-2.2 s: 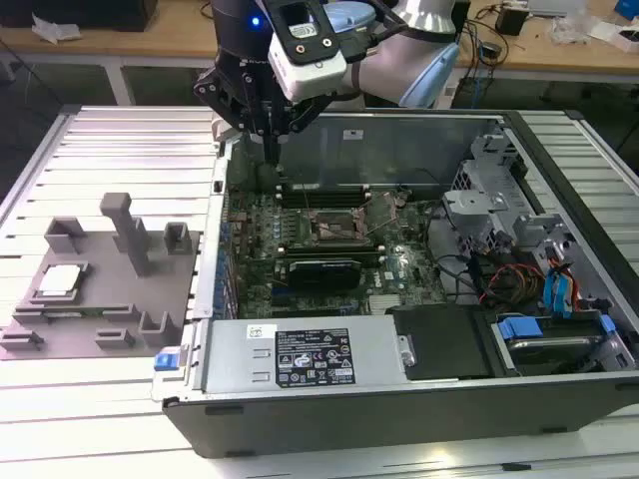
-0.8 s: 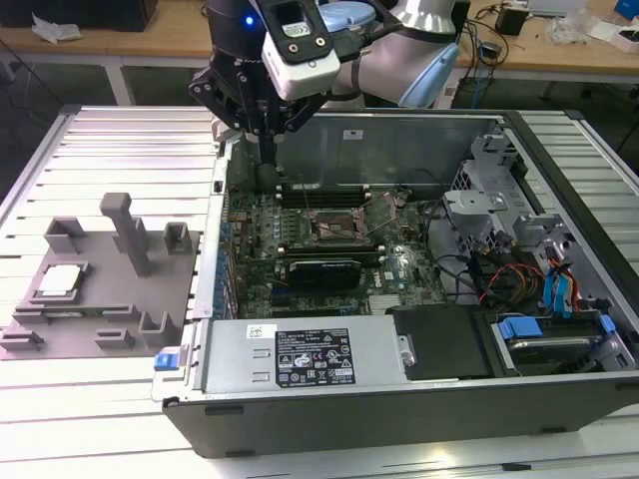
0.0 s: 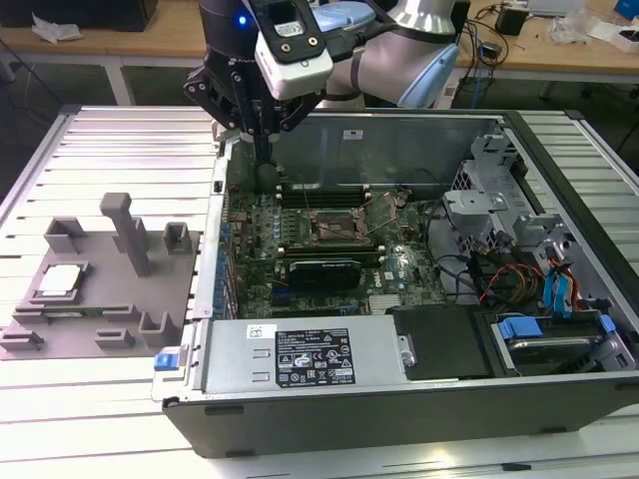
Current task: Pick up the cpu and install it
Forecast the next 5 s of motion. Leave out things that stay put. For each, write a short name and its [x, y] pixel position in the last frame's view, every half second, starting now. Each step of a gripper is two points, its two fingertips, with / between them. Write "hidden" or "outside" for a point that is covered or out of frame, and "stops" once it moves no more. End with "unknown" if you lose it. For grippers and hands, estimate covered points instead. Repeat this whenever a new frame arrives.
gripper: [264, 160]/[263, 160] [260, 160]/[260, 160] [253, 159]/[252, 159] [244, 158]/[244, 158] [234, 156]/[233, 156] [227, 155]/[227, 155] [217, 153]/[217, 153] [206, 152]/[206, 152] [194, 150]/[193, 150] [184, 149]/[183, 149] [175, 148]/[175, 148]

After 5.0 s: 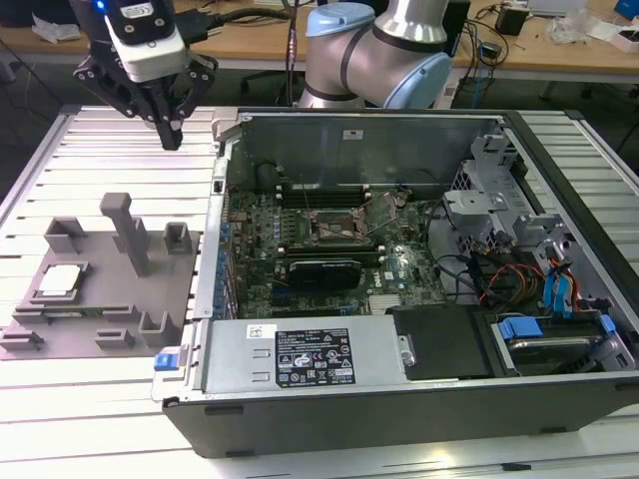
gripper: [175, 148]/[175, 148] [168, 147]/[167, 147] [160, 146]/[159, 146] [151, 145]/[150, 145] [134, 144]/[134, 144] [124, 143]/[124, 143] [117, 143]/[116, 143] [101, 145]/[101, 145] [96, 150]/[95, 150] [90, 156]/[90, 156] [86, 163]/[85, 163]

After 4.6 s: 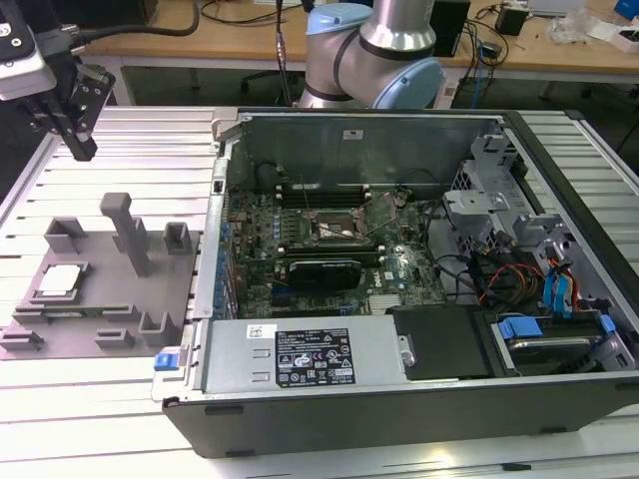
gripper: [89, 157]/[89, 157] [84, 165]/[84, 165] [73, 173]/[72, 173] [65, 180]/[65, 180] [63, 190]/[62, 190] [60, 202]/[59, 202] [56, 212]/[56, 212] stops

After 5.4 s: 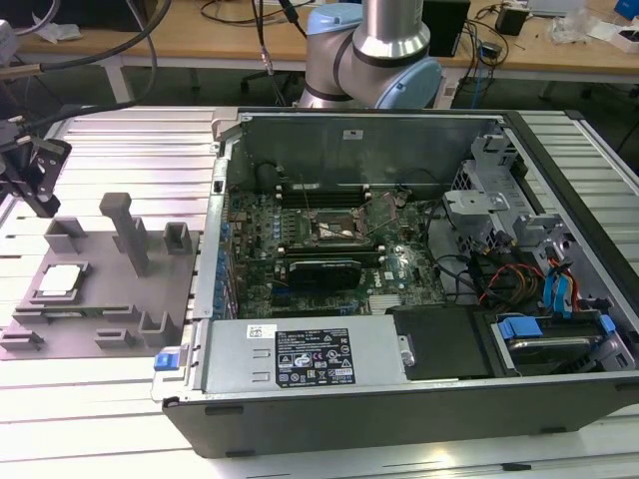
gripper: [52, 214]/[52, 214] [52, 217]/[52, 217] [52, 222]/[52, 222] [54, 228]/[54, 228] [52, 233]/[51, 233] [52, 242]/[51, 242] [54, 248]/[53, 248] [53, 254]/[53, 254] [53, 258]/[52, 258] [53, 265]/[52, 265] [54, 270]/[53, 270]

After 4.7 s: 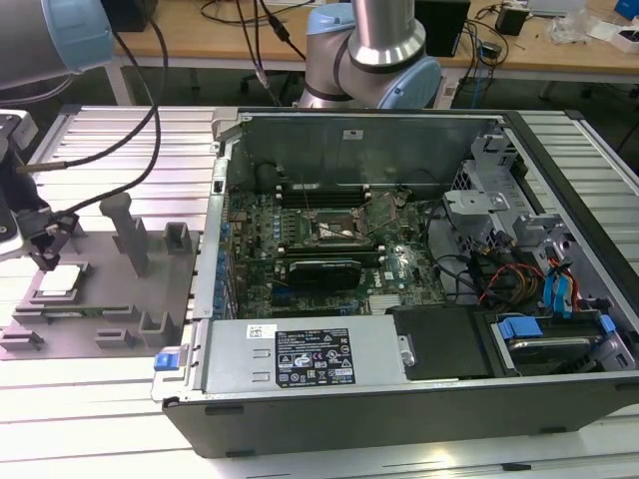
gripper: [53, 267]/[52, 267] [55, 273]/[54, 273] [57, 276]/[57, 276] [57, 276]/[57, 276] [62, 276]/[52, 276] [71, 276]/[42, 275] [76, 276]/[37, 275] [79, 280]/[40, 279] [80, 281]/[42, 281] stops

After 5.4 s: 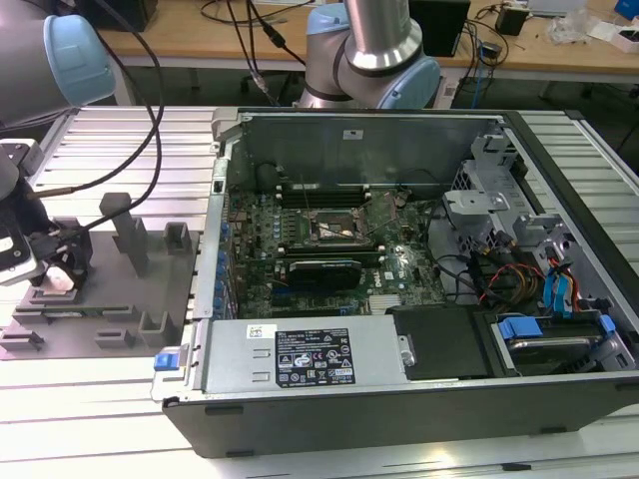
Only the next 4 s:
square silver CPU: [60, 278] [60, 278] [60, 278] [60, 278] [60, 278] [59, 277] [57, 275] [54, 270] [52, 266]

